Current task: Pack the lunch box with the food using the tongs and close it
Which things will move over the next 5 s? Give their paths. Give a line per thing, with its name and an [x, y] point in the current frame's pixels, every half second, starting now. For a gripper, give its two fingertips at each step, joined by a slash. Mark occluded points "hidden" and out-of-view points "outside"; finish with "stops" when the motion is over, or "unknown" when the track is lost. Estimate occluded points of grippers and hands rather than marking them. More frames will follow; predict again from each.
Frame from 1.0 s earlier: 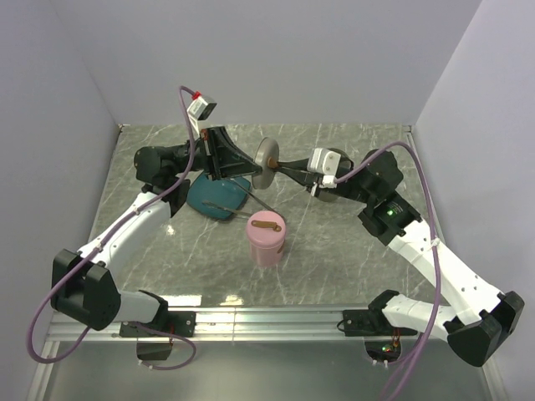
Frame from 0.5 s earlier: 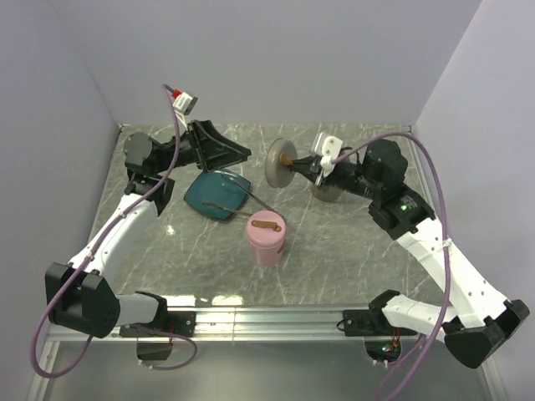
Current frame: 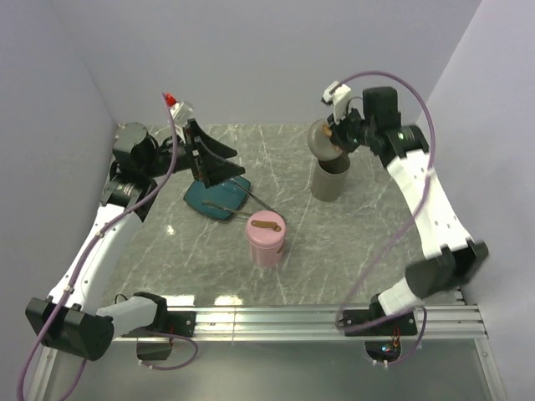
grey lid with brown handle: [325, 140] [340, 148] [337, 156] [332, 161] [330, 163] [324, 174] [314, 203] [309, 223] [307, 229] stops
grey cylindrical container: [330, 177] [330, 177] [330, 177] [330, 177] [327, 178] [321, 189] [312, 217] [307, 236] [305, 242] stops
robot's left gripper: [236, 152]/[244, 167] [219, 160]/[233, 171] [217, 163]/[231, 172] [215, 160]/[229, 169] [215, 160]/[229, 168] [216, 162]/[230, 169] [215, 162]/[229, 169] [215, 166]/[229, 171] stops
robot's right gripper: [333, 138]/[333, 138] [345, 144]/[345, 144] [340, 154]/[340, 154] [336, 160]/[336, 160] [332, 161]/[332, 161] [325, 173]/[325, 173] [315, 202]/[315, 202] [310, 224]/[310, 224] [307, 233]/[307, 233] [306, 236]/[308, 231] [309, 236]/[313, 227]

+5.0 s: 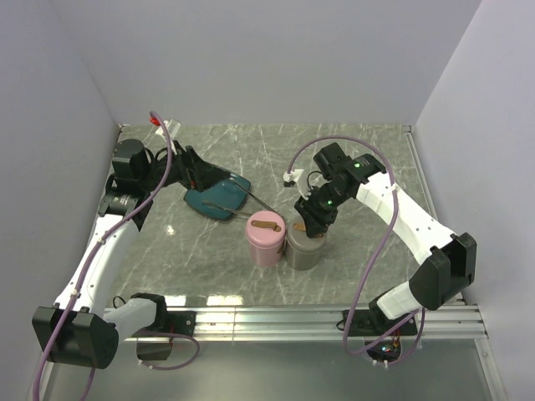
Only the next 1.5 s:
robot's left gripper: [215, 167]/[229, 173] [216, 168]/[230, 172] [204, 170]/[222, 169] [185, 191]/[208, 192]
robot's right gripper: [308, 236]/[312, 228] [312, 226]/[319, 214] [331, 184]/[346, 174] [350, 200]/[370, 198]

